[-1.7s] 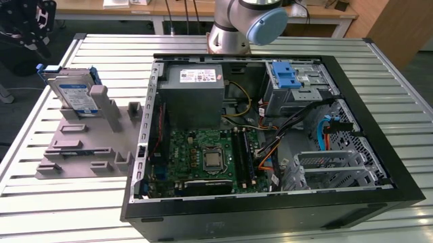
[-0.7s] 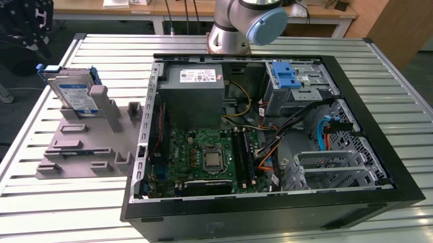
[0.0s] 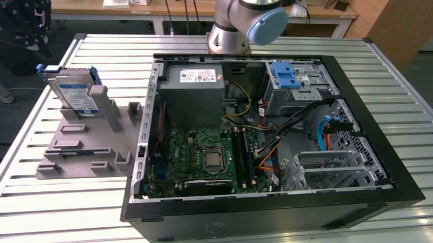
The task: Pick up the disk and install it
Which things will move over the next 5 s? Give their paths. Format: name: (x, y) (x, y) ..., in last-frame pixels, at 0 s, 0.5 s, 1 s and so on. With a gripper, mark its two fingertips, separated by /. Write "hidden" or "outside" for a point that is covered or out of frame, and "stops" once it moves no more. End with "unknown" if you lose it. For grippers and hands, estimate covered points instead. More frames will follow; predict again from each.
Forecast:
black robot gripper: (47, 59)/(51, 56) (47, 59)/(51, 56) (47, 59)/(51, 56) (47, 59)/(51, 56) (47, 59)/(51, 56) (46, 63)/(52, 55) (44, 68)/(55, 55) (43, 73)/(57, 54) (43, 76)/(59, 55) (45, 78)/(60, 59) (47, 81)/(62, 62)

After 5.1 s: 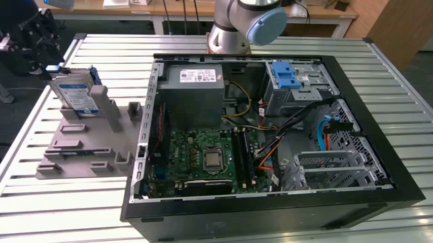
black robot gripper: (47, 81)/(62, 63) (49, 83)/(64, 65) (51, 85)/(65, 68) (52, 85)/(65, 68) (53, 86)/(66, 69) (54, 87)/(66, 70) (55, 88)/(67, 72) (55, 88)/(67, 72) (56, 89)/(67, 72) stops

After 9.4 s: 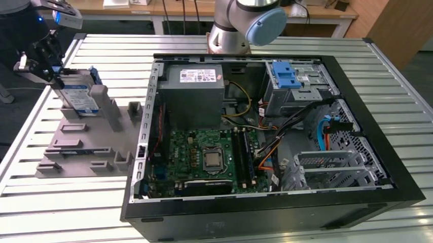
black robot gripper: (60, 89)/(65, 80) (60, 89)/(65, 80) (60, 88)/(64, 80) (59, 87)/(64, 78) (58, 86)/(63, 77) (57, 85)/(62, 76) (57, 84)/(61, 75) (56, 84)/(61, 75) stops

